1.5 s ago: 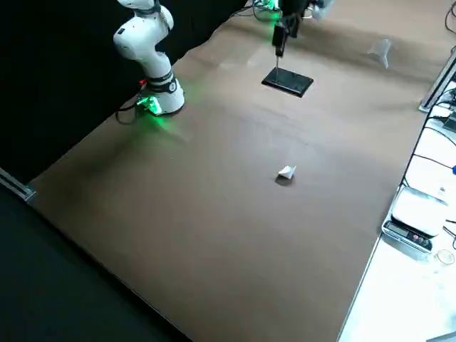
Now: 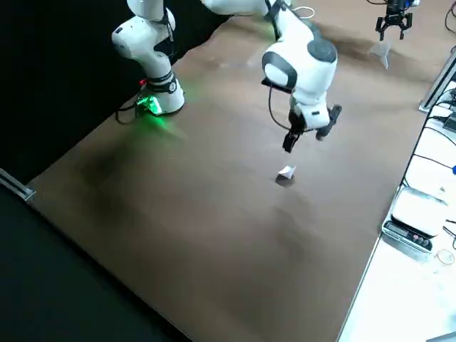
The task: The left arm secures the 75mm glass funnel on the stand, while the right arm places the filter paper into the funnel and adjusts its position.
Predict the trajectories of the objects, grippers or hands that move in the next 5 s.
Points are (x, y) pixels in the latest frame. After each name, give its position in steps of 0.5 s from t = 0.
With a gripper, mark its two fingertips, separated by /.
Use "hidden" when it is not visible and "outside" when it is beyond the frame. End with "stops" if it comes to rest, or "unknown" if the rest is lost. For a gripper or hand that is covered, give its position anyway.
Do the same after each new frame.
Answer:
clear glass funnel: (381, 52) (381, 52) (381, 52) (382, 53) (385, 39) (387, 21) (384, 9) (373, 6) (366, 4) hidden hidden
white folded filter paper: (287, 172) (287, 172) (287, 172) (287, 172) (287, 172) (287, 172) (287, 172) (285, 170) (285, 159) (287, 125) (289, 90)
left gripper: (289, 152)/(285, 148) (286, 164)/(282, 159) (284, 176)/(279, 170) (281, 177)/(277, 172) (280, 177)/(277, 172) (280, 177)/(277, 173) (279, 176)/(277, 173) (278, 174)/(275, 171) (277, 163)/(275, 160) (279, 129)/(277, 127) (281, 95)/(279, 93)
right gripper: (381, 40)/(401, 38) (383, 42)/(398, 41) (384, 45)/(396, 44) (388, 45)/(393, 45) (391, 31)/(394, 31) (394, 14)/(397, 14) (395, 4)/(398, 4) outside outside outside outside

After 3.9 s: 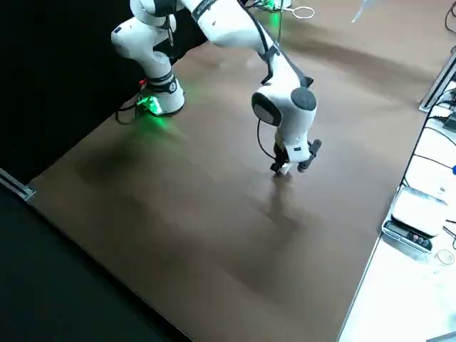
white folded filter paper: (284, 168) (287, 134) (289, 99) (290, 71) (287, 63) (284, 56) (280, 47) (277, 36) (279, 24) (281, 12) hidden
left gripper: (276, 172)/(274, 170) (278, 138)/(276, 136) (281, 104)/(278, 102) (282, 75)/(280, 73) (280, 68)/(278, 66) (278, 61)/(275, 58) (274, 51)/(272, 48) (271, 40)/(269, 38) (272, 29)/(270, 26) (274, 18)/(271, 15) outside

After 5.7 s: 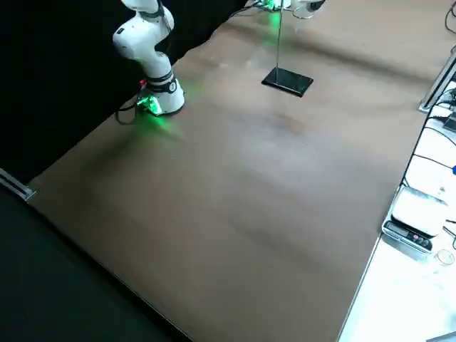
clear glass funnel: (301, 10) (303, 17) stops
left gripper: outside outside outside outside (300, 17)/(298, 15) (300, 18)/(298, 16) (301, 19)/(298, 16) (305, 17)/(301, 12) (300, 33)/(296, 25) (296, 48)/(291, 37) (290, 57)/(285, 46)

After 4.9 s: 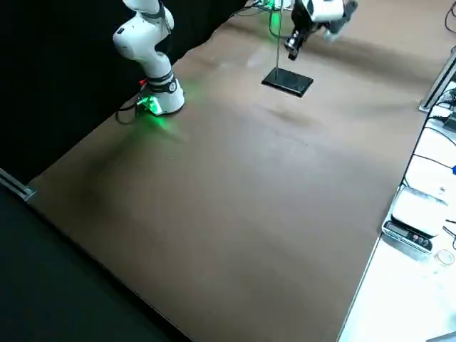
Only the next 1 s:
left gripper: (293, 59)/(288, 47) (281, 50)/(277, 42) (269, 40)/(266, 36)

